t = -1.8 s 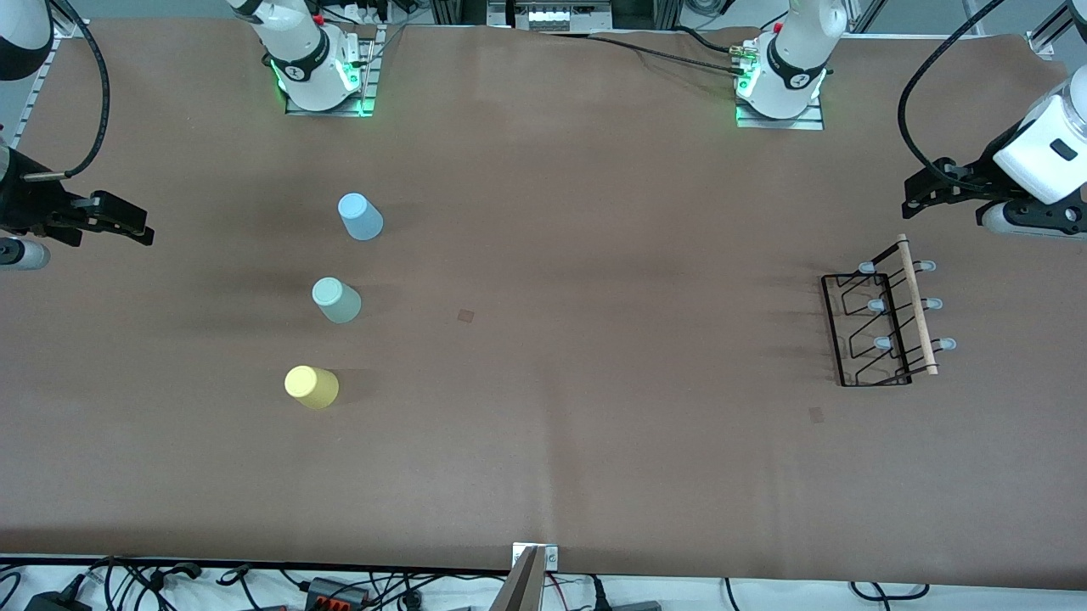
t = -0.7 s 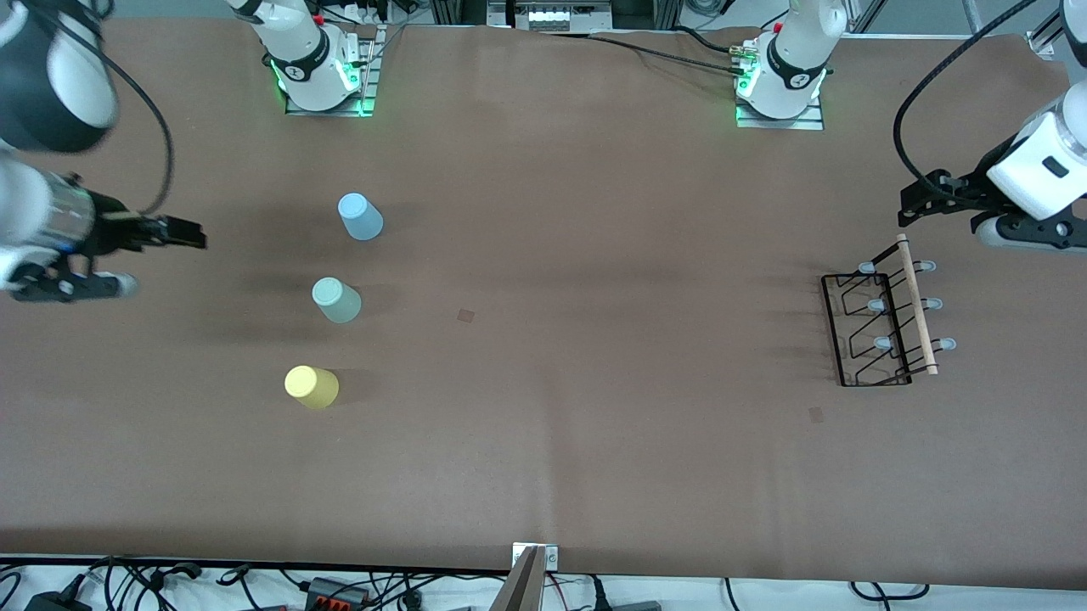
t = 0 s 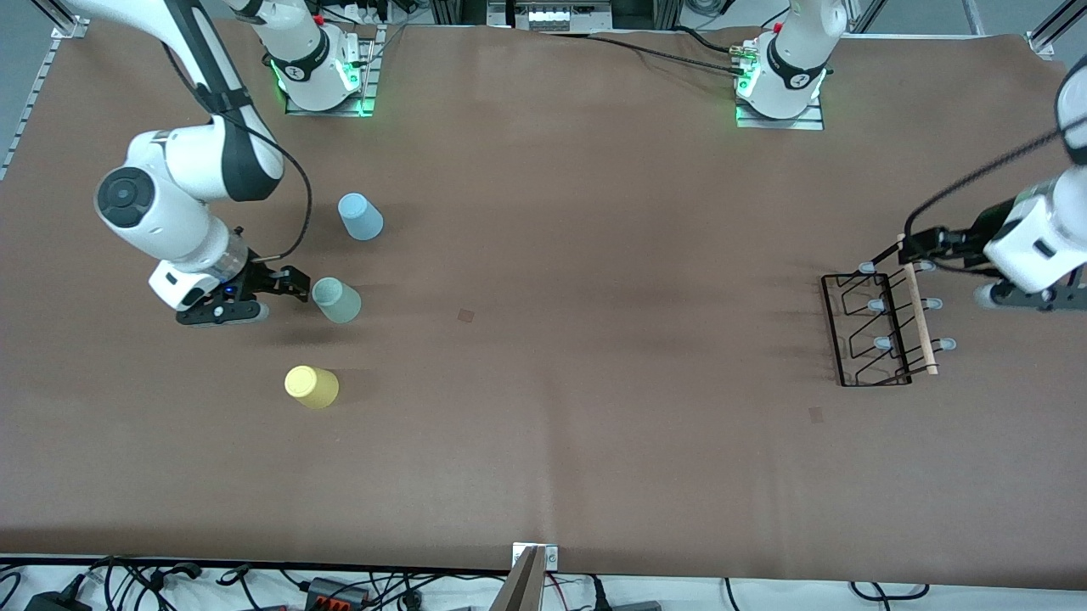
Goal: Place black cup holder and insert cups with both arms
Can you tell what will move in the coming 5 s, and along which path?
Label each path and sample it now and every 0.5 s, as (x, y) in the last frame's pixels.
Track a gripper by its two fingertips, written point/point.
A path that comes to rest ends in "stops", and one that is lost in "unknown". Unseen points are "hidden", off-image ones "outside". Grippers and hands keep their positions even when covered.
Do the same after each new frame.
black wire cup holder with wooden handle: (880, 321) (880, 321) (880, 321) (879, 320) (878, 319) (881, 320) (872, 325) (762, 312) (645, 302) (580, 285) (562, 279)
pale green cup: (336, 300) (337, 301) (338, 302) (338, 302) (338, 302) (339, 303) (338, 304) (312, 292) (286, 272) stops
robot's left gripper: (901, 261)/(961, 264) (903, 313)/(957, 312) (893, 314)/(943, 312) (897, 306)/(926, 305) (905, 304)/(914, 303) (907, 304)/(916, 304) (911, 302)/(921, 302) (789, 287)/(799, 289) (651, 268)/(660, 269) (574, 252)/(582, 253) (554, 252)/(567, 254)
robot's right gripper: (255, 303)/(303, 298) (293, 309)/(339, 305) (305, 305)/(349, 302) (309, 301)/(353, 298) (310, 299)/(354, 296) (313, 300)/(351, 296) (316, 300)/(346, 297) (291, 288)/(324, 286) (253, 262)/(291, 259) stops

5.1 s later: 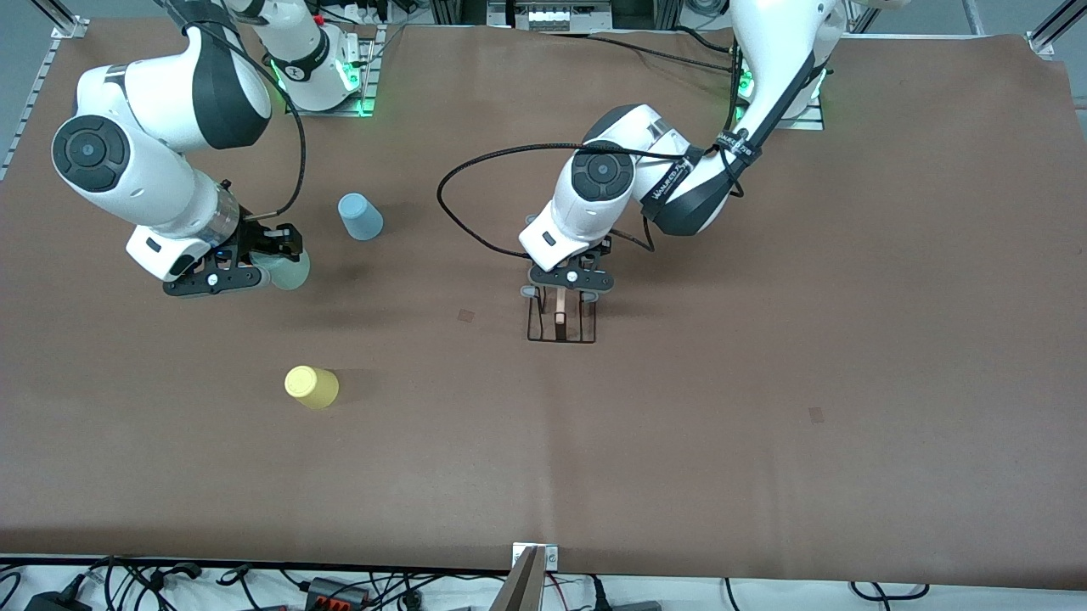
pale green cup: (285, 268) (312, 261) (408, 242) (503, 222) (530, 221) (535, 225) (536, 229) stops
yellow cup: (311, 387) (311, 387) (311, 387) (311, 387) (311, 387) (311, 387) (311, 387) (311, 387) (312, 387) (313, 388) (333, 381)
robot's left gripper: (552, 254)/(570, 256) (593, 254)/(647, 256) (761, 287)/(825, 291) (866, 247)/(935, 250) (870, 234)/(937, 236) (864, 236)/(929, 238) stops
robot's right gripper: (256, 262)/(293, 257) (287, 252)/(324, 252) (412, 205)/(448, 214) (505, 198)/(538, 209) (516, 209)/(548, 220) (513, 208)/(558, 224) (424, 237)/(475, 252) (281, 327)/(333, 329) (266, 375)/(314, 369) (278, 386)/(325, 379) (292, 389)/(324, 384)

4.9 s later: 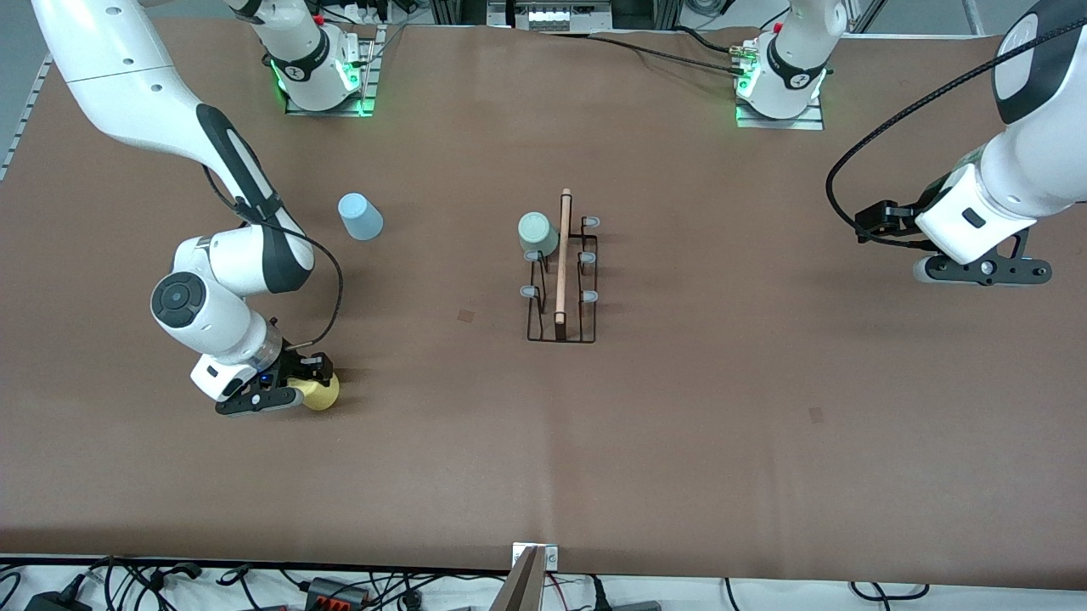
yellow cup: (314, 389) (386, 359) (458, 331) (487, 318) (516, 305) (533, 295) stops
robot's left gripper: (861, 237)/(927, 240) (861, 237)/(927, 240) (859, 236)/(924, 239) (859, 236)/(924, 239) (859, 236)/(924, 239) (859, 236)/(924, 239) (859, 236)/(924, 239) (859, 236)/(924, 239) (860, 234)/(924, 242) (884, 234)/(950, 242) (896, 224)/(965, 230)
robot's right gripper: (290, 388)/(325, 383) (305, 384)/(340, 378) (433, 321)/(471, 321) (487, 297)/(523, 299) (500, 295)/(536, 296) (510, 291)/(546, 291) (519, 285)/(557, 285) (482, 299)/(534, 302) (255, 291)/(314, 304) (34, 258)/(96, 273) (17, 228)/(85, 237)

